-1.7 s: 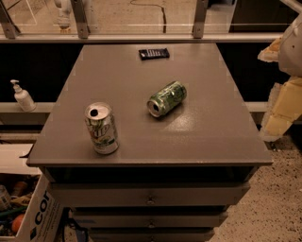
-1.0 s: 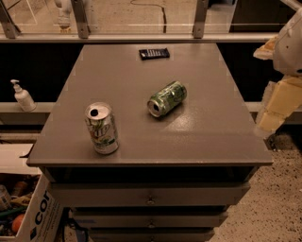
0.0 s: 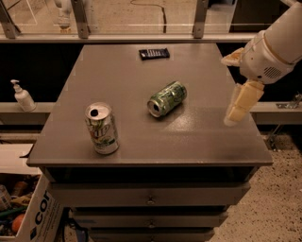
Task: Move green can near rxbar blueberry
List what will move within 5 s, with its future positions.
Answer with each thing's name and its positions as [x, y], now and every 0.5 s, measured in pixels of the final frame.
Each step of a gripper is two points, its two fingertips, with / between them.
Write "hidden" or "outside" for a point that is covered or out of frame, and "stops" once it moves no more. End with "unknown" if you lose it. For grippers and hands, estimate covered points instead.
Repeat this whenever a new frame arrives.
green can: [167, 99] [167, 99] [167, 99] [167, 99] [167, 99] [167, 99] [165, 98] [165, 96] [171, 91] [178, 86] [182, 82]
robot gripper with yellow fingers: [221, 61]/[227, 124] [211, 61]/[221, 121] [200, 61]/[214, 118] [186, 57]/[205, 113] [168, 56]/[192, 109] [155, 61]/[184, 110] [156, 74]/[180, 112] [162, 82]/[179, 110] [171, 79]/[185, 104] [180, 75]/[191, 98] [186, 72]/[194, 94]

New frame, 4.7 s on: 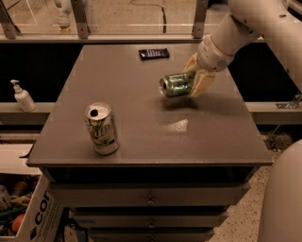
green can: [180, 85] [182, 81] [185, 77] [186, 72] [183, 64] [179, 57] [176, 55] [174, 55] [173, 55] [174, 54] [176, 54]
robot gripper with yellow fingers: [184, 74]/[193, 96] [187, 71]/[194, 93] [190, 69]/[196, 90] [191, 65]/[196, 85] [188, 59]/[192, 76] [184, 54]/[187, 69] [180, 52]/[183, 67] [178, 52]/[180, 67] [177, 52]/[179, 67] [178, 52]/[180, 67] [179, 50]/[181, 69]

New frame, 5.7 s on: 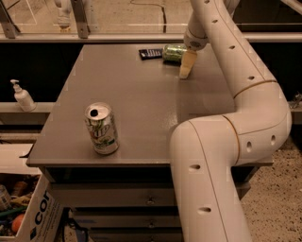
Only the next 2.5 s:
robot gripper with yellow fingers: [180, 41]/[182, 78] [183, 40]/[183, 79] [189, 40]/[184, 81] [192, 39]/[189, 80] [196, 38]/[194, 78] [199, 38]/[197, 78]

